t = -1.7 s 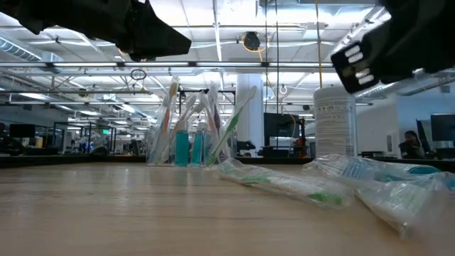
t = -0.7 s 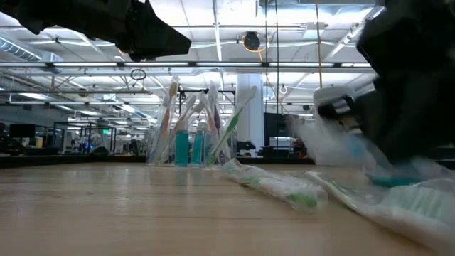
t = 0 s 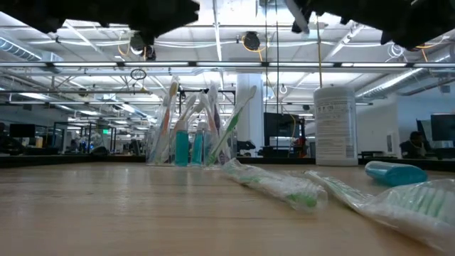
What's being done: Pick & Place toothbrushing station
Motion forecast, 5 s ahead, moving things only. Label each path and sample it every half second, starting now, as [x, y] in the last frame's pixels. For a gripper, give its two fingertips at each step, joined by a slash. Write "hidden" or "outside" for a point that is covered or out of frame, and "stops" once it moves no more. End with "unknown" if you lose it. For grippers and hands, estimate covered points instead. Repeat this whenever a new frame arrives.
wrapped blue toothbrush: [290, 2] [259, 15] [257, 16] [256, 18] [237, 30] [177, 47] [162, 91] [165, 117] stops
robot's left gripper: [198, 16]/[199, 7] [228, 11]/[229, 1] outside outside [230, 2]/[230, 2] [176, 31]/[177, 30] [162, 67]/[162, 66] [169, 105]/[170, 104] [167, 109]/[173, 108] [167, 77]/[173, 74] [164, 70]/[169, 64]
robot's right gripper: outside outside [242, 0]/[242, 2] [242, 2]/[242, 4] [242, 2]/[241, 11] [241, 6]/[241, 14] [241, 12]/[240, 19] [240, 15]/[240, 22] [240, 16]/[239, 23] [240, 35]/[239, 43] [267, 71]/[264, 80]

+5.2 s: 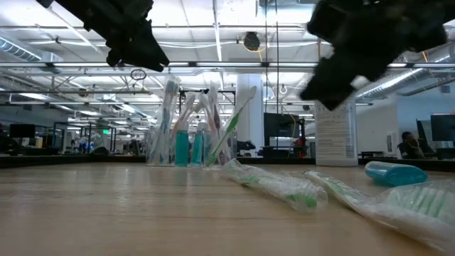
wrapped green toothbrush: [390, 206] [390, 206] [380, 205] [333, 180] [285, 84] [244, 11] [232, 26] [232, 24] [232, 24] [232, 25] [231, 30]
wrapped green toothbrush: [274, 185] [274, 185] [273, 185] [263, 186] [251, 186] [242, 186] stops
robot's left gripper: [164, 69]/[170, 63] [165, 70]/[170, 64] [166, 68]/[172, 62] [166, 68]/[172, 62] [166, 68]/[172, 62] [166, 68]/[172, 62] [180, 55]/[183, 47] [210, 8]/outside outside outside [208, 3]/[208, 2]
robot's right gripper: [308, 83]/[300, 95] [380, 82]/[347, 88] [358, 182]/[322, 177] [329, 220]/[314, 216] [296, 70]/[293, 70] outside outside/[217, 0] [216, 4]/[216, 5] [216, 1]/[216, 2] [216, 0]/[216, 3] outside/[216, 7]

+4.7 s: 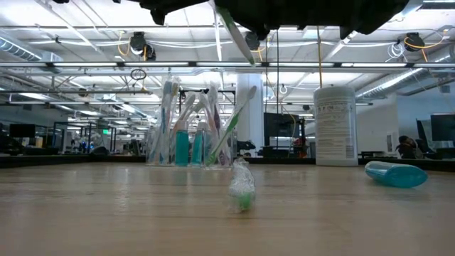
wrapped green toothbrush: [232, 26] [230, 33] [230, 38] [235, 38] [234, 39] [228, 41] [225, 43] [225, 42] [225, 42] [222, 45] [217, 57]
robot's left gripper: outside [209, 4]/[209, 4] [215, 11]/[215, 11] [218, 10]/[218, 9] [218, 12]/[218, 11] [216, 14]/[216, 14] [215, 14]/[216, 13] [213, 19]/[214, 16] [210, 31]/[211, 24] outside outside
robot's right gripper: [216, 2]/[216, 9] outside/[217, 3] outside/[215, 6] [204, 2]/[205, 9] [204, 4]/[205, 8] [204, 5]/[205, 7] [204, 6]/[205, 7] [206, 6]/[206, 6] [205, 7]/[206, 8] [209, 5]/[209, 6] [205, 39]/[206, 40]

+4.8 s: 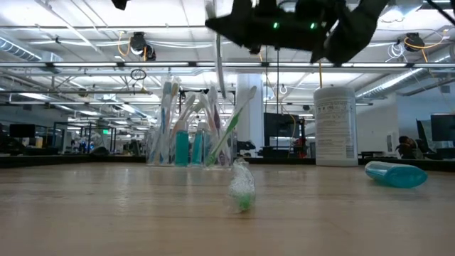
wrapped green toothbrush: [217, 50] [216, 72] [215, 94] [211, 102] [205, 104] [200, 105] [201, 106] [203, 108] [208, 105] [213, 102] [216, 106]
robot's left gripper: outside outside outside outside outside [165, 11]/[163, 5] [177, 69]/[179, 69] [181, 84]/[183, 84] [198, 66]/[199, 66] [195, 52]/[196, 50] [203, 85]/[204, 83]
robot's right gripper: [208, 24]/[208, 24] [200, 67]/[201, 67] [205, 77]/[207, 77] [209, 89]/[213, 88] [212, 41]/[220, 41] [191, 49]/[194, 49] [237, 30]/[237, 33] [268, 24]/[267, 27] [267, 20]/[266, 23] stops

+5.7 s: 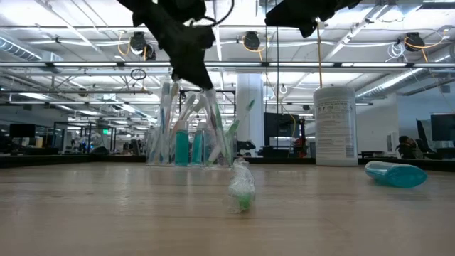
wrapped green toothbrush: [242, 186] [242, 186] [242, 186] [242, 185] [243, 183] [236, 177] [202, 162] [179, 104] [175, 39] [174, 83] [163, 99]
robot's left gripper: [210, 90]/[211, 88] [217, 71]/[219, 69] [210, 43]/[211, 33] [222, 80]/[231, 68] [222, 164]/[238, 158] [218, 174]/[234, 174] [221, 176]/[224, 177] [207, 95]/[207, 95] [187, 17]/[188, 17] [180, 60]/[181, 60] [169, 71]/[169, 71]

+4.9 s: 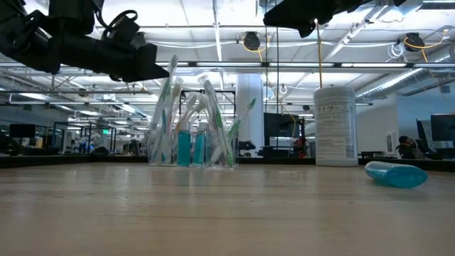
wrapped green toothbrush: [163, 99] [164, 100] [166, 102] [164, 110] [162, 119] [161, 124] stops
robot's left gripper: [169, 73]/[169, 73] [172, 83]/[172, 83] [173, 74]/[174, 74] [174, 93]/[175, 93] [169, 103]/[169, 103] [165, 110]/[165, 110] [162, 108]/[168, 109] [161, 76]/[167, 75] [161, 78]/[166, 78] stops
robot's right gripper: [265, 19]/[264, 21] [265, 19]/[264, 22] [265, 19]/[264, 22] [265, 19]/[264, 22] [265, 19]/[264, 22] [265, 19]/[264, 22] [265, 19]/[264, 22] [271, 38]/[270, 40] outside outside/[272, 8] [311, 79]/[312, 87]

